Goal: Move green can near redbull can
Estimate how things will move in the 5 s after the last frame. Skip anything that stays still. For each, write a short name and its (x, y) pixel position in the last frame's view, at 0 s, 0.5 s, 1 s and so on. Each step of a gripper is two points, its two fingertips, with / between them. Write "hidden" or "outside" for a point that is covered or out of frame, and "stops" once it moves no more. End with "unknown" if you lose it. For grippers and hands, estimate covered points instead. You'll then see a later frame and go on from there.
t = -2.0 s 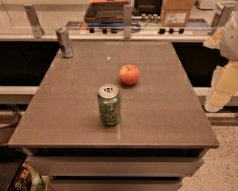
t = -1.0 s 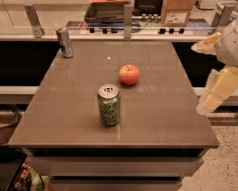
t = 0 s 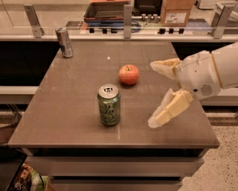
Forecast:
green LaCroix can: (109, 105) (109, 105) (109, 105) (109, 105) (109, 105) (109, 104) (109, 104) (109, 100) (113, 87) (117, 66) (120, 46)
robot gripper with yellow fingers: (151, 124)/(151, 65) (134, 123)/(138, 66) (117, 121)/(126, 68) (103, 119)/(115, 72) (94, 115)/(107, 77) (93, 108)/(102, 81) (93, 103)/(99, 84) (94, 98)/(100, 80) (99, 84)/(105, 68) (103, 62)/(109, 47) (107, 40)/(113, 27)

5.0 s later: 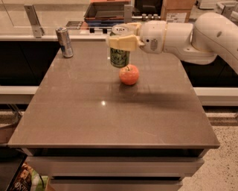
green LaCroix can: (120, 46) (117, 32) (109, 29) (100, 30) (92, 33) (86, 38) (83, 43) (83, 46) (84, 48) (82, 48) (81, 48)
robot gripper with yellow fingers: (107, 40)/(113, 27) (104, 26)/(111, 14) (96, 23)/(103, 12) (88, 24)/(94, 14) (79, 28)/(86, 18) (74, 33)/(80, 23) (71, 38)/(77, 28) (71, 41)/(77, 32) (71, 43)/(77, 34) (70, 43)/(76, 34) (67, 46)/(76, 33)

